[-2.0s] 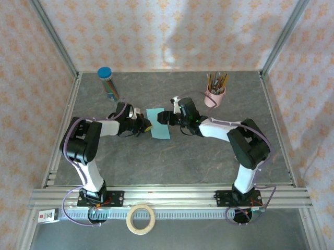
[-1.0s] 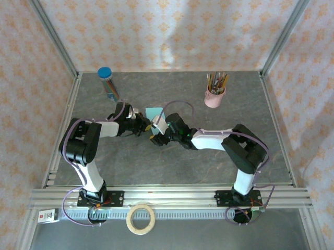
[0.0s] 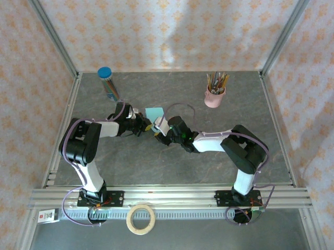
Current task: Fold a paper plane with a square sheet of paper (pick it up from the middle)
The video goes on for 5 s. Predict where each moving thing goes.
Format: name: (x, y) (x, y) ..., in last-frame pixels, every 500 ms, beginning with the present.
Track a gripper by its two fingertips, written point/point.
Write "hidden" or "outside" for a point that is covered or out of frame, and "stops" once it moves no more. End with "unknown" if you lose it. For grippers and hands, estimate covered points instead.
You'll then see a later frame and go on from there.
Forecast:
robot's left gripper: (152, 125)/(152, 125) (143, 122)/(146, 117) (155, 117)/(157, 115) (154, 122)/(155, 121) stops
robot's right gripper: (156, 134)/(159, 130) (156, 135)/(156, 135) (155, 140)/(155, 140) (154, 134)/(154, 134) (158, 135)/(158, 135) (160, 134)/(160, 134) stops

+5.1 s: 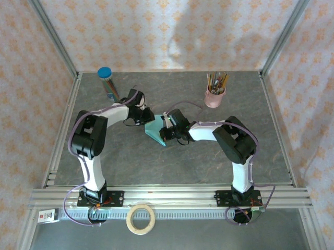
robot's left gripper: (152, 121)/(154, 120) (153, 130)/(154, 128) (154, 130)/(155, 129) (153, 133)/(154, 132) (152, 135)/(152, 134) (152, 135)/(152, 135) (152, 135)/(153, 135) (152, 135)/(153, 135) (152, 136)/(153, 135) (154, 134)/(155, 133) (154, 133)/(155, 133)
robot's right gripper: (161, 134)/(161, 134) (161, 135)/(161, 135) (161, 134)/(161, 134) (161, 135)/(161, 135) (161, 135)/(161, 135) (160, 135)/(161, 134) (157, 129)/(166, 128) (158, 137)/(167, 136) (159, 140)/(165, 139) stops

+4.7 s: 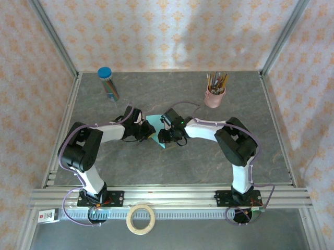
robot's right gripper: (161, 140)/(166, 139) (161, 141)/(166, 140) (161, 141)/(166, 140) (163, 140)/(168, 139) (159, 136)/(161, 136) (156, 140)/(157, 139) (157, 141)/(158, 141) (158, 142)/(159, 142) (163, 146)/(164, 146) (162, 141)/(162, 141) (164, 141)/(164, 141)

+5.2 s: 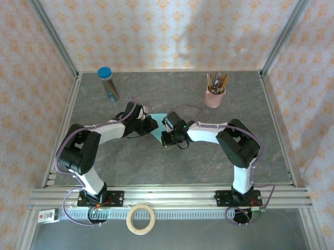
robot's left gripper: (157, 127)/(158, 127) (160, 134)/(160, 133) (159, 135)/(159, 134) (153, 130)/(154, 130) (145, 122)/(146, 121) (141, 122)/(147, 118) (142, 128)/(152, 119) (149, 129)/(157, 122) (151, 130)/(156, 125) (153, 131)/(157, 128) (157, 126)/(160, 123)
robot's right gripper: (164, 141)/(164, 141) (164, 141)/(164, 141) (164, 141)/(164, 141) (166, 140)/(166, 140) (167, 138)/(170, 137) (161, 127)/(168, 128) (162, 130)/(167, 132) (163, 130)/(168, 133) stops

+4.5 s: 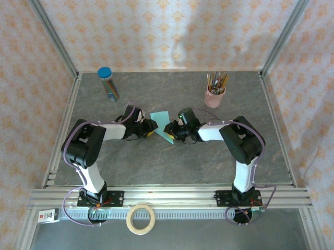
robot's left gripper: (153, 131)/(157, 128) (157, 126)/(160, 123) (156, 129)/(160, 126) (156, 127)/(158, 125) (157, 129)/(158, 128) (156, 125)/(156, 124) (159, 123)/(159, 123) stops
robot's right gripper: (165, 132)/(168, 134) (165, 132)/(168, 134) (165, 132)/(168, 134) (165, 133)/(168, 134) (164, 133)/(168, 135) (166, 122)/(172, 123) (163, 127)/(169, 125) (162, 131)/(168, 128) (164, 131)/(169, 129) stops

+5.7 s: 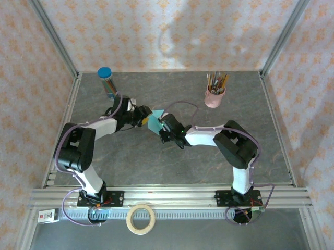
robot's left gripper: (148, 118)/(152, 113) (147, 122)/(151, 116) (151, 124)/(155, 119) (154, 125)/(156, 122) (158, 126)/(159, 125) (161, 126)/(162, 125) stops
robot's right gripper: (163, 132)/(164, 132) (162, 132)/(163, 132) (163, 133)/(163, 133) (163, 136)/(163, 136) (164, 137)/(164, 137) (164, 137)/(164, 137) (163, 137)/(164, 137) (164, 138)/(166, 138) (165, 138)/(166, 138) (165, 137)/(166, 138) (167, 139)/(168, 140)

